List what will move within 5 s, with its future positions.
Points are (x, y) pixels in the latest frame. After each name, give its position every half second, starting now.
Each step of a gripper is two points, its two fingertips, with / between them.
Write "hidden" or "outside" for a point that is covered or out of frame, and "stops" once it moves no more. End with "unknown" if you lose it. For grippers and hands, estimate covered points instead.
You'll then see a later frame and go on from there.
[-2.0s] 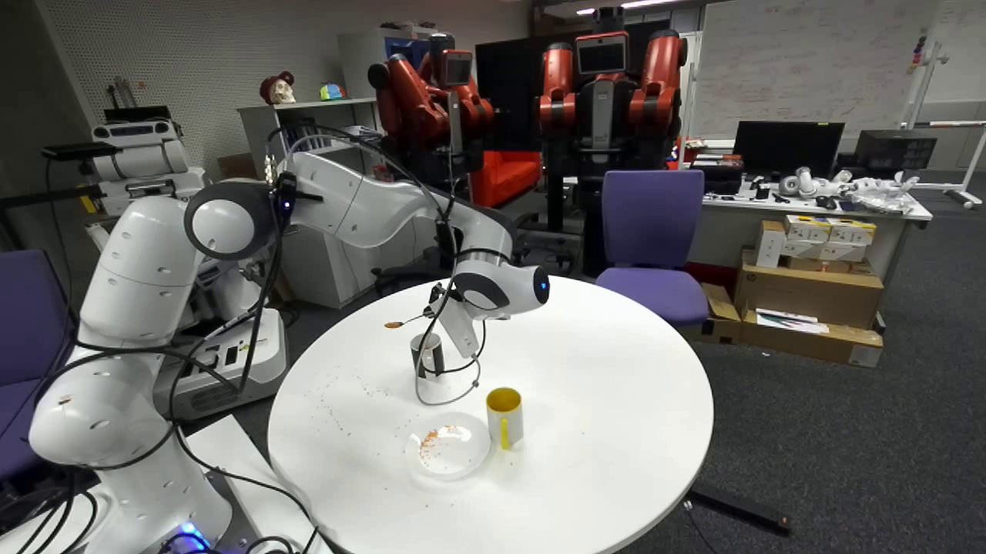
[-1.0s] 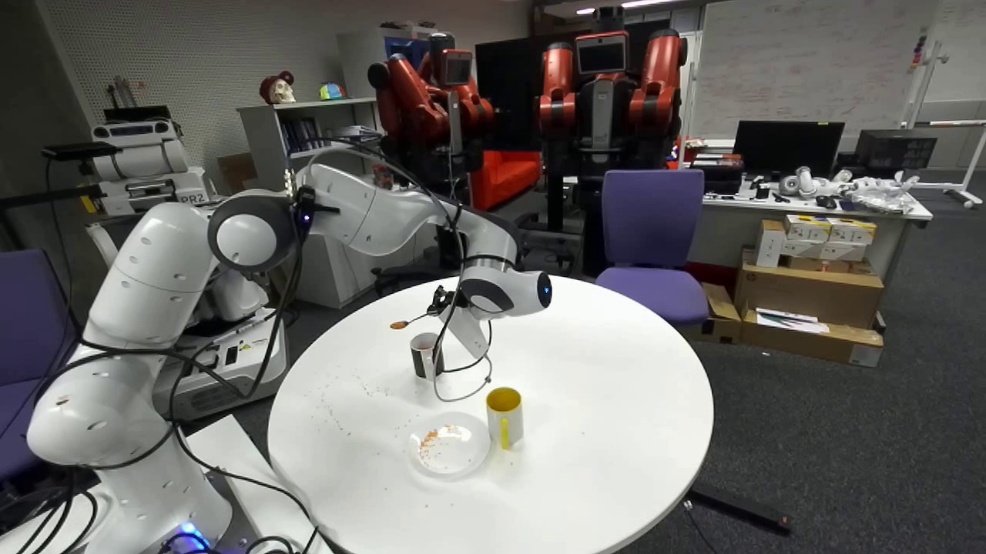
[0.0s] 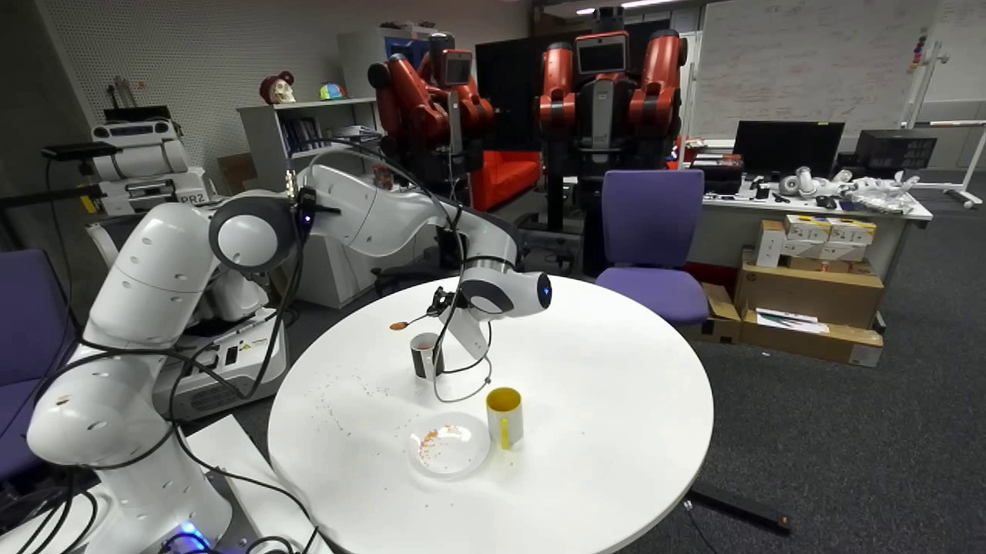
metal spoon: (411, 320) (410, 322) (410, 325) (408, 330) (405, 335) (405, 339) (408, 346) (413, 354) (417, 360) (418, 366) (419, 372)
gripper: (429, 315)/(428, 315) (428, 316)/(427, 316) (426, 319)/(426, 318) (424, 323)/(423, 323) (422, 327)/(421, 327) (422, 330)/(421, 329) (425, 335)/(424, 334) (429, 341)/(429, 340) (433, 348)/(433, 347) (436, 354)/(435, 353) (436, 358)/(435, 358)

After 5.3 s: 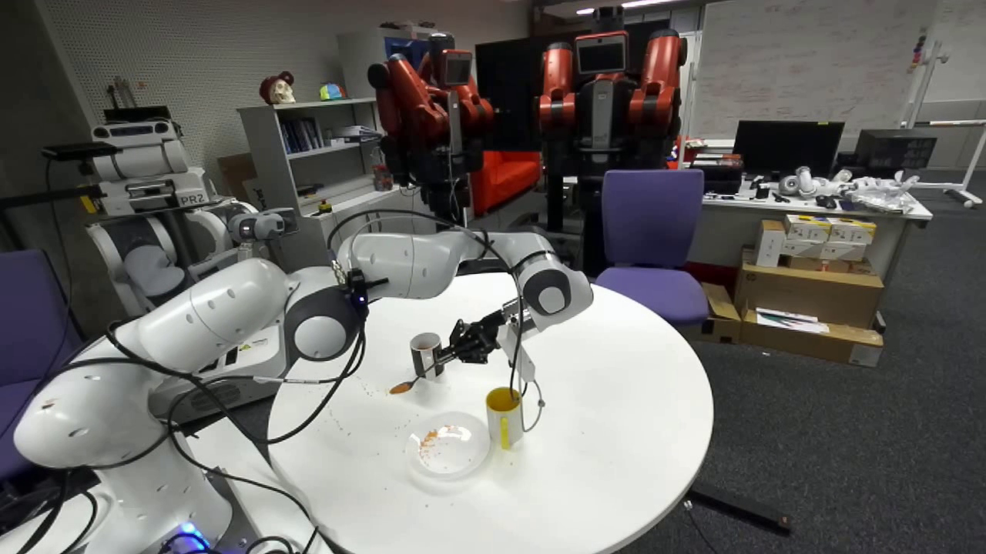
metal spoon: (419, 376) (425, 378) (431, 383) (438, 388) (441, 394) (445, 395) (454, 398) (461, 401) (468, 402) (474, 401) (478, 394)
gripper: (437, 363)/(436, 362) (442, 366)/(442, 365) (448, 369)/(447, 368) (455, 375)/(454, 375) (456, 382)/(455, 381) (460, 383)/(459, 382) (468, 386)/(467, 385) (475, 387)/(474, 387) (482, 387)/(481, 387) (488, 387)/(487, 387) (490, 381)/(489, 380)

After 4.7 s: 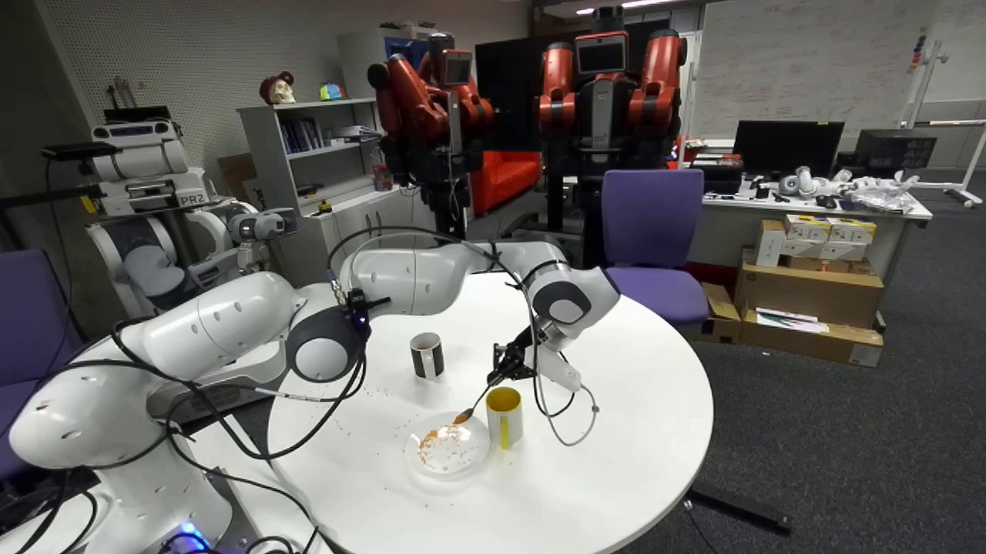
metal spoon: (476, 400) (479, 389) (479, 385) (479, 383) (477, 381) (476, 379) (478, 371) (478, 367) (479, 359) (481, 350) (479, 342)
gripper: (489, 386)/(489, 385) (491, 376)/(490, 375) (491, 371)/(490, 370) (490, 368)/(489, 367) (488, 366)/(488, 366) (488, 364)/(487, 363) (487, 355)/(487, 354) (487, 351)/(486, 350) (488, 345)/(487, 345) (488, 332)/(487, 332) (487, 325)/(486, 324)

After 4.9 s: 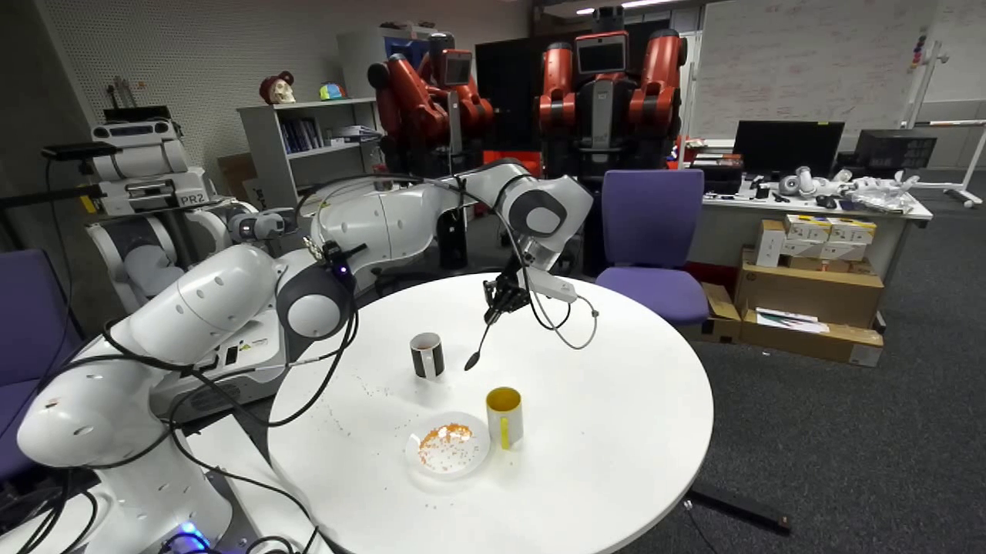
metal spoon: (481, 345) (471, 322) (475, 303) (454, 306) (440, 310) (435, 318) (430, 326) (430, 332) (431, 337) stops
gripper: (488, 325)/(487, 325) (480, 311)/(479, 310) (484, 294)/(483, 293) (463, 295)/(462, 295) (449, 298)/(449, 298) (442, 309)/(441, 308) (438, 314)/(437, 313) (443, 317)/(443, 316) (443, 318)/(442, 318) (449, 320)/(436, 314) (458, 321)/(433, 309)

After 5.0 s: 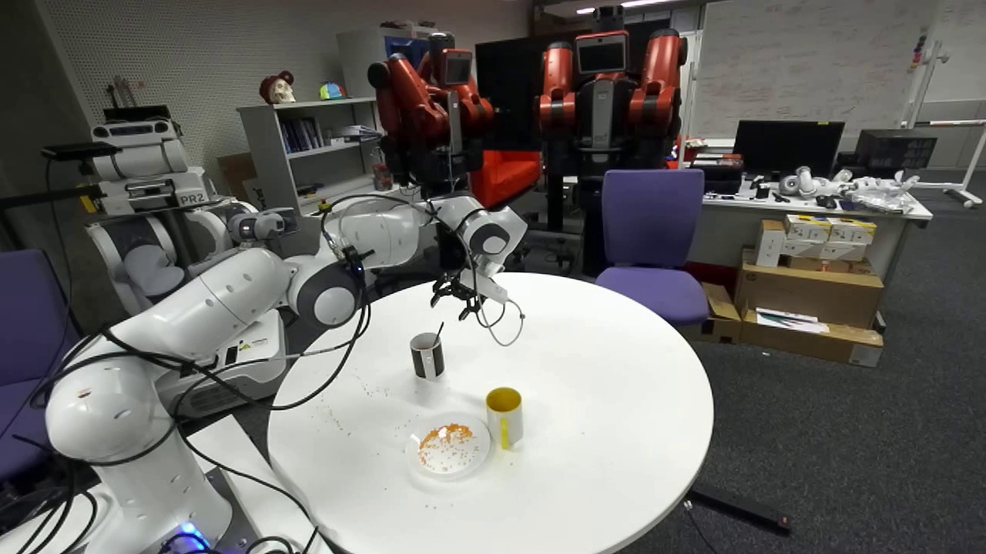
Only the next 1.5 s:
gripper: (458, 321)/(433, 309) (474, 299)/(445, 289) (490, 273)/(456, 267) (494, 243)/(458, 241)

